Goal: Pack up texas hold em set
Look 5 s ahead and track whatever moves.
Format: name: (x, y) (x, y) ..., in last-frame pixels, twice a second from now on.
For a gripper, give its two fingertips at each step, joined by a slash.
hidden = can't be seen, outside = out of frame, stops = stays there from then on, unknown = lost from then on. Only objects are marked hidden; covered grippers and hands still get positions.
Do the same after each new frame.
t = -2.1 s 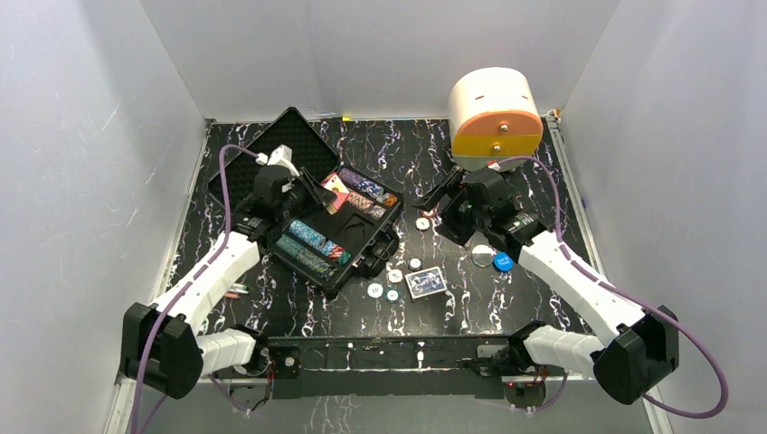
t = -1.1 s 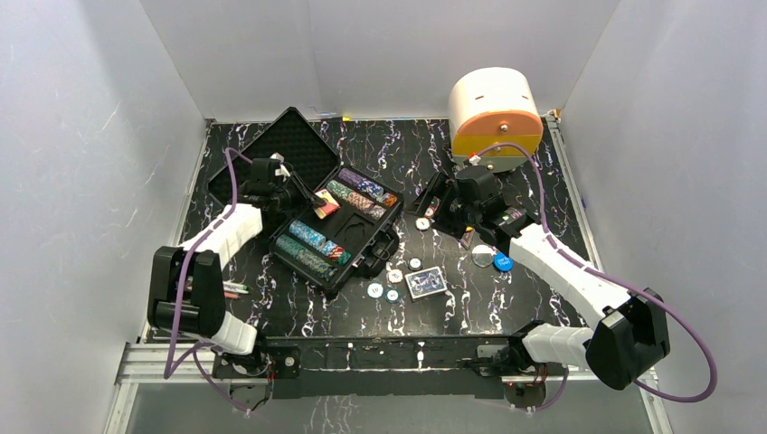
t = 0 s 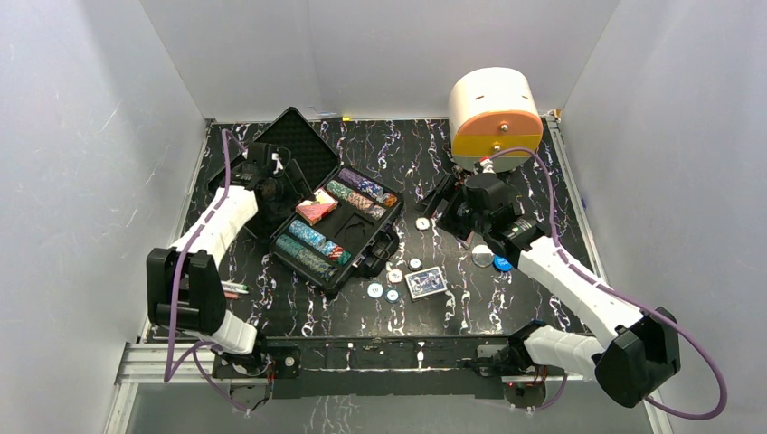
robot's left gripper: (293, 212)/(314, 199) (294, 208)/(319, 201) (307, 201)/(321, 199) (313, 203)/(322, 202) (309, 201)/(318, 200) (314, 212)/(320, 210) (315, 212)/(324, 209) (325, 219)/(331, 217) (325, 217)/(333, 215) (307, 194)/(327, 191) (303, 208)/(329, 210)
robot's right gripper: (414, 207)/(437, 221) (411, 210)/(435, 224) (411, 211)/(435, 225) (411, 211)/(435, 225) (410, 213)/(434, 226) (404, 223)/(429, 233) (406, 223)/(431, 233) (412, 228)/(434, 235) (414, 255)/(444, 260) (420, 265)/(444, 288) (420, 264)/(435, 289)

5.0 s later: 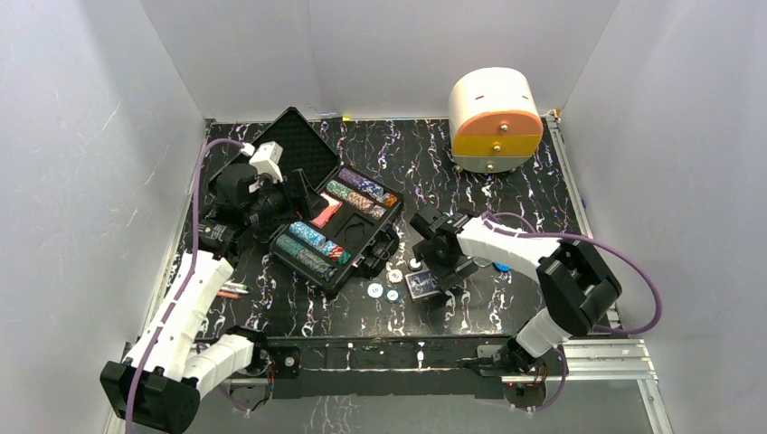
blue card deck: (425, 283) (425, 283) (425, 283) (420, 272) (414, 259) (408, 247) (401, 241) (386, 237) (355, 224) stops
robot's left gripper: (304, 204)/(328, 202) (302, 208)/(328, 210) (302, 208)/(329, 211) (304, 209)/(331, 211) (332, 225)/(354, 225) (375, 255)/(392, 255) (392, 245)/(397, 244) (381, 238)/(384, 238) (340, 223)/(343, 221) (352, 227)/(354, 225) (351, 235)/(358, 225)
robot's right gripper: (420, 262)/(437, 288) (420, 264)/(436, 290) (423, 267)/(441, 296) (420, 271)/(433, 295) (420, 259)/(435, 282) (401, 230)/(417, 252) (392, 227)/(407, 250) (413, 210)/(433, 238) (422, 212)/(442, 237) stops

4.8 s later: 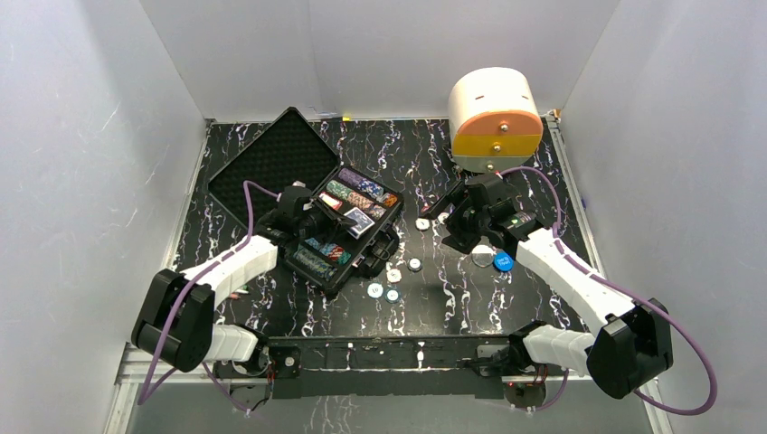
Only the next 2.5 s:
robot's left gripper: (353, 226)/(355, 223) (347, 237)/(358, 224) (330, 236)/(344, 224) (338, 238)/(347, 232) (342, 240)/(345, 238) (331, 231)/(347, 223)
robot's right gripper: (422, 214)/(443, 238) (423, 216)/(444, 240) (423, 217)/(443, 240) (423, 216)/(443, 239) (425, 215)/(444, 238) (436, 222)/(463, 238)

